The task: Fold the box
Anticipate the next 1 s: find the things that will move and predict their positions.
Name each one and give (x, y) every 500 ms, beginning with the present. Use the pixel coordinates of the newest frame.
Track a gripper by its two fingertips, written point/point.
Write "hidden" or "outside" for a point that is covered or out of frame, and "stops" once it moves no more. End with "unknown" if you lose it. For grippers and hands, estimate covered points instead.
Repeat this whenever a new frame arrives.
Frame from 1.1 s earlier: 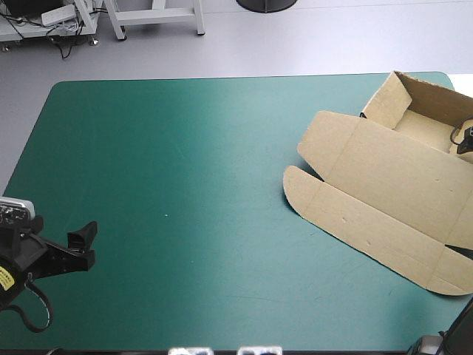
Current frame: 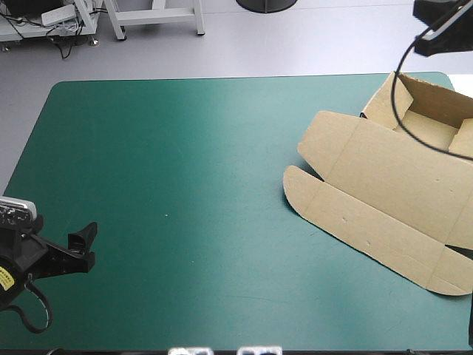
left gripper: (95, 224)/(41, 217) (87, 228)/(43, 223) (76, 251)/(46, 246)
right gripper: outside (352, 151)/(369, 137) (379, 243)/(389, 231)

